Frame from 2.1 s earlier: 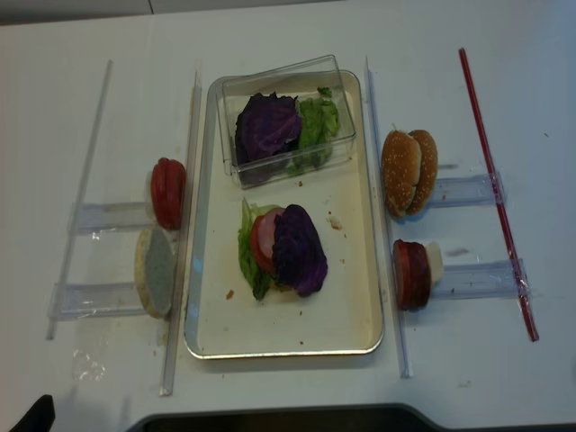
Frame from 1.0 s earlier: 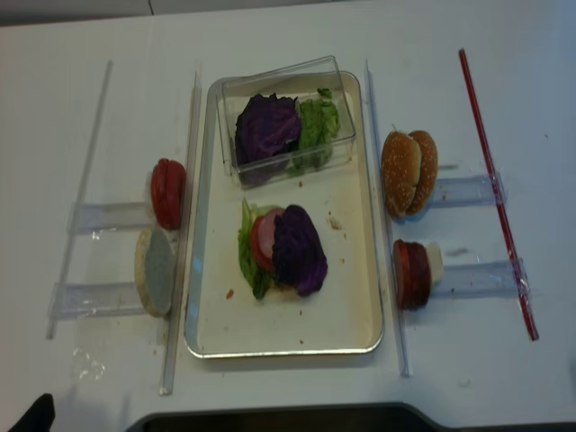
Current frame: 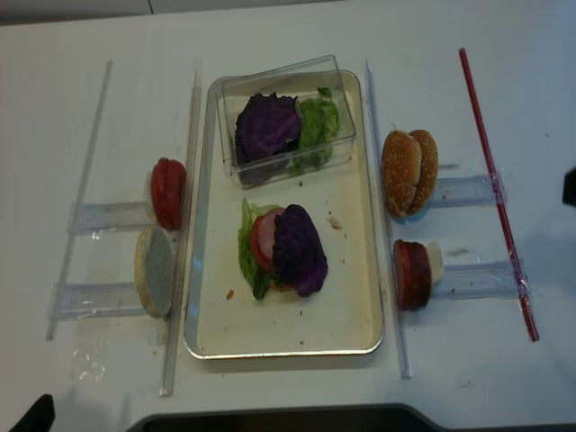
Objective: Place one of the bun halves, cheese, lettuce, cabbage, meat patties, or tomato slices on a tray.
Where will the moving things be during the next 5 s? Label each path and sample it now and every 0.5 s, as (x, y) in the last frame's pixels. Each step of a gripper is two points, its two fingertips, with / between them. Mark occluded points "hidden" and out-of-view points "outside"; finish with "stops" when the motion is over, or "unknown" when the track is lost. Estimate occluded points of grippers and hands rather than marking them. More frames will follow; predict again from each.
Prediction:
sesame bun top half: (401, 174) (401, 174) (401, 174) (401, 174) (401, 174) (401, 174) (400, 174) (398, 168) (394, 147) (369, 138) (331, 143)
right gripper: (564, 203)/(574, 220) (472, 137)/(543, 147) (402, 149)/(463, 149) (373, 157)/(429, 153) (370, 165)/(425, 160) (368, 172)/(422, 166) (379, 172)/(412, 167) (386, 165)/(404, 161) (383, 142)/(402, 137) (359, 135)/(378, 129) (321, 141)/(339, 135)

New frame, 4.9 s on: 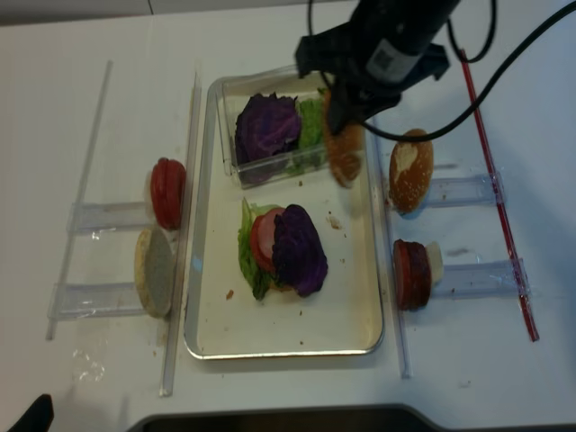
sesame bun top half: (343, 137) (293, 162) (273, 182) (264, 199) (268, 205) (273, 211) (279, 219) (283, 224) stops
right gripper: (333, 135)/(351, 129) (283, 162)/(301, 154) (264, 182)/(281, 176) (256, 198)/(272, 194) (261, 202)/(278, 198) (267, 206)/(283, 203) (270, 217)/(302, 218) (282, 223)/(326, 224) (300, 208)/(348, 206) (344, 162)/(397, 158) (408, 103)/(466, 98)

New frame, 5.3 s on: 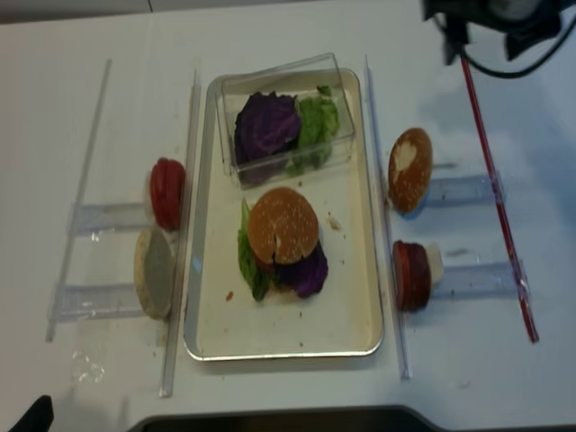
right gripper: (448, 65)/(509, 59) (536, 15)/(573, 14) (562, 77)/(574, 83) outside outside outside outside outside outside outside outside

